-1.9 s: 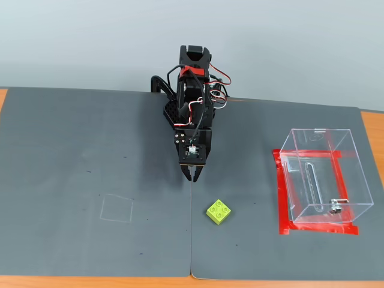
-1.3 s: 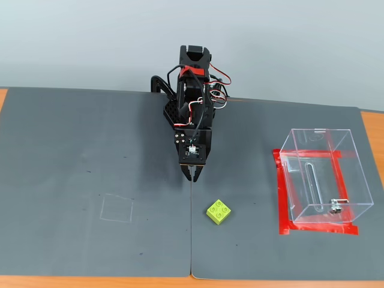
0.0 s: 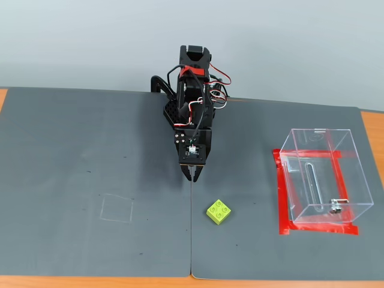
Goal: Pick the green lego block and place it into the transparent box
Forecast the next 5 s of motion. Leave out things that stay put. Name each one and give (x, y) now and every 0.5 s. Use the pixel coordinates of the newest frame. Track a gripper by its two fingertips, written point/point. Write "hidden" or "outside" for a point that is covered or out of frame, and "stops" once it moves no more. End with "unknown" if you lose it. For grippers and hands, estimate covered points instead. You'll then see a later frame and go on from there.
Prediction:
gripper: (191, 181)/(191, 181) (191, 181)/(191, 181) (190, 181)/(190, 181) (191, 181)/(191, 181) (206, 179)/(203, 179) (208, 177)/(196, 179) (209, 182)/(197, 185) (211, 193)/(198, 196) (219, 199)/(201, 208) (226, 198)/(206, 211) (225, 201)/(205, 214)

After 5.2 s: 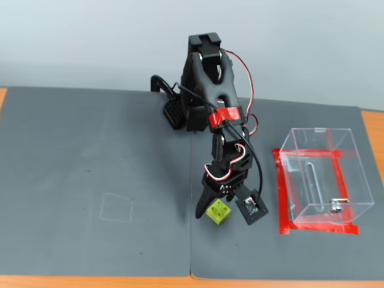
green lego block: (218, 212) (218, 212) (218, 212) (218, 212) (218, 212) (218, 212) (219, 212) (235, 206) (272, 191) (309, 176) (335, 164)
gripper: (226, 204)/(205, 217) (224, 204)/(203, 217) (224, 204)/(204, 217) (222, 205)/(205, 215) (222, 205)/(210, 212) (222, 208)/(209, 216) (222, 209)/(213, 214) (234, 207)/(226, 213) (272, 190)/(266, 198) (305, 177)/(302, 185) (328, 164)/(328, 173)

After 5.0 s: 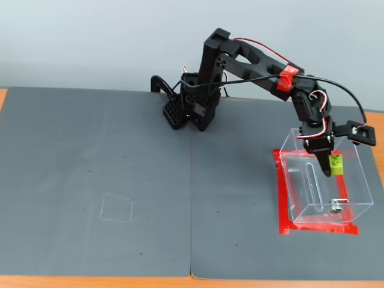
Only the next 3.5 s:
green lego block: (335, 164) (318, 190) (325, 193) (332, 197) stops
gripper: (328, 164)/(328, 173) (330, 162)/(330, 176) (335, 157)/(335, 164) (296, 171)/(296, 171) (245, 183)/(244, 183) (214, 183)/(214, 183) (198, 185)/(198, 185) (191, 181)/(191, 181)

